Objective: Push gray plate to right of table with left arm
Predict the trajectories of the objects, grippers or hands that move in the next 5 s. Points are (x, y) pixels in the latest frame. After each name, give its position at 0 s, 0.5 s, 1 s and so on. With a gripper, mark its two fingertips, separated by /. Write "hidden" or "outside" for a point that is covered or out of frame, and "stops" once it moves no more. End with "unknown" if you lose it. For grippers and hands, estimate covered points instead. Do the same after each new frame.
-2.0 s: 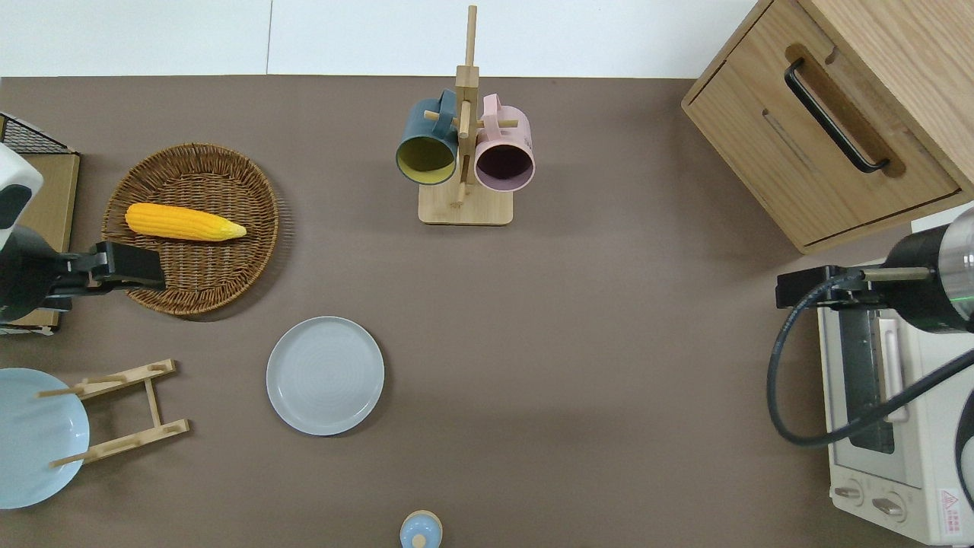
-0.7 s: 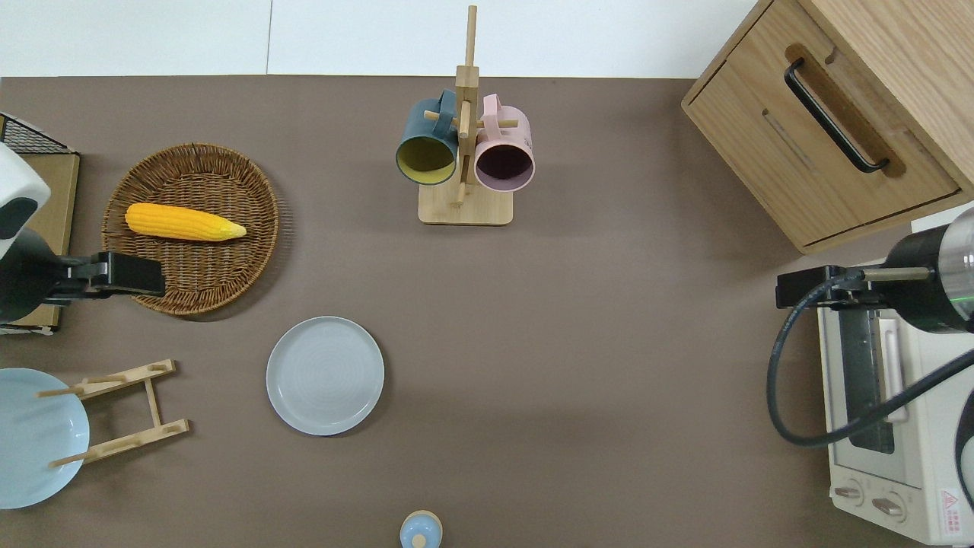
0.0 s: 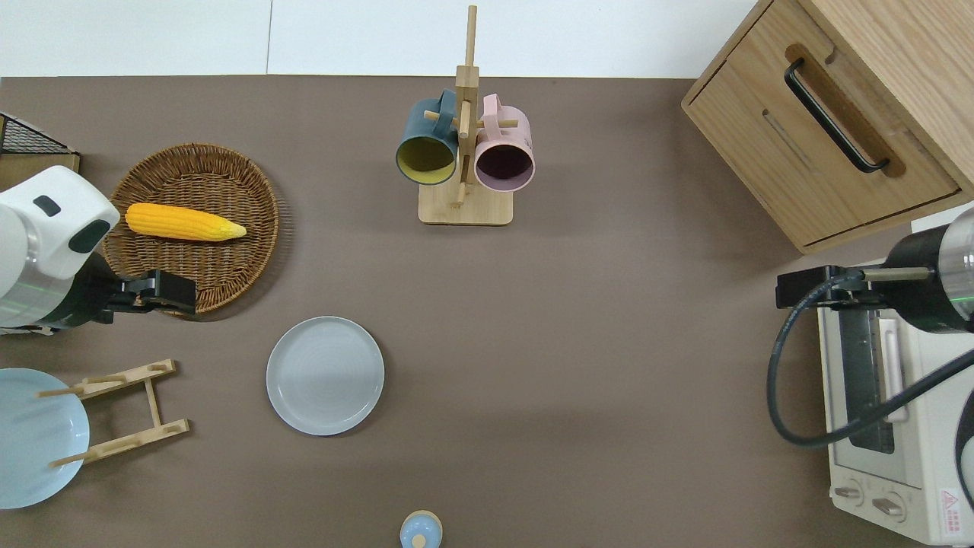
gray plate: (326, 376) (326, 376) (326, 376) (326, 376) (326, 376) (326, 376) (328, 375) (332, 380) (333, 385) (335, 385) (354, 381)
robot's left gripper: (191, 307)/(115, 316) (230, 334)/(165, 342) (266, 369)/(212, 380) (281, 396)/(232, 407) (296, 399)/(252, 409) (291, 398)/(270, 403) (284, 396)/(273, 399) (278, 395)/(276, 395) (278, 395)/(276, 395) (279, 395)/(276, 395) (297, 392)/(295, 393)

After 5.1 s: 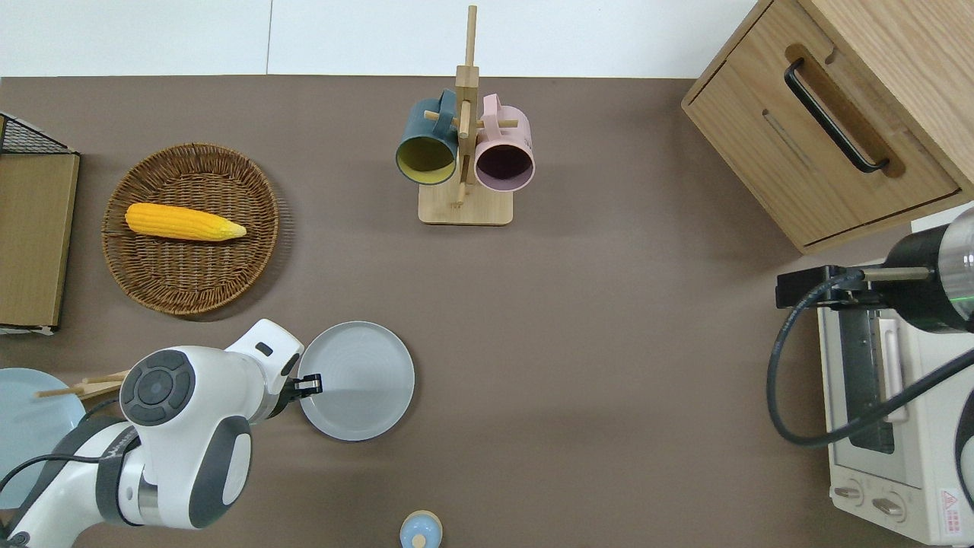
gray plate: (356, 381) (376, 382) (420, 387) (463, 384) (498, 382) (531, 381) (561, 379) (569, 382) (586, 384) stops
robot's left gripper: (300, 392)/(297, 393) (333, 396)/(331, 397) (365, 393)/(363, 393) (407, 389)/(404, 389) (444, 385)/(442, 385) (480, 383)/(478, 383) (506, 384)/(504, 385) (527, 386)/(525, 386) (536, 388)/(531, 388) (552, 387)/(516, 390) (562, 382)/(509, 387)

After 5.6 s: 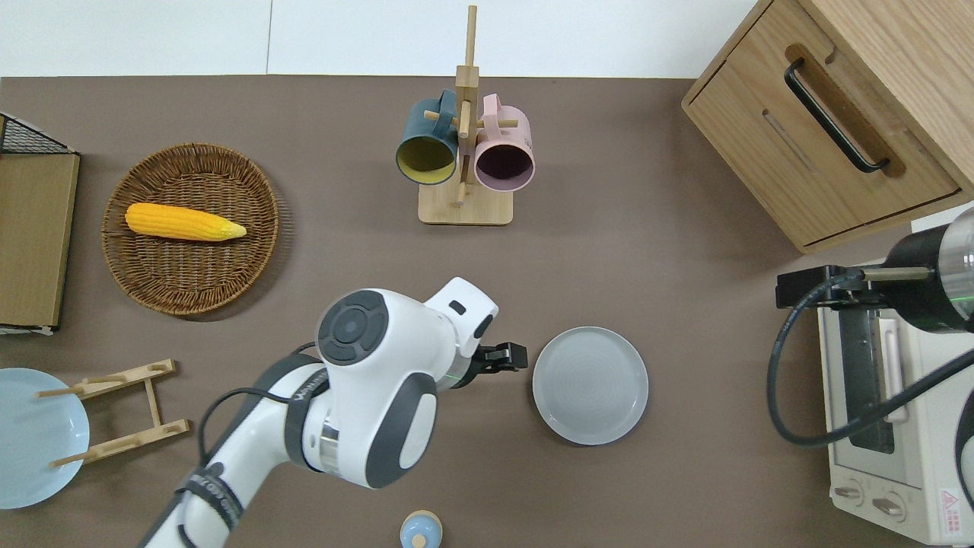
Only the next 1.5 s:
robot's left gripper: (481, 358)/(424, 365) (409, 339)/(348, 347) (325, 327)/(256, 334) (233, 315)/(152, 323)

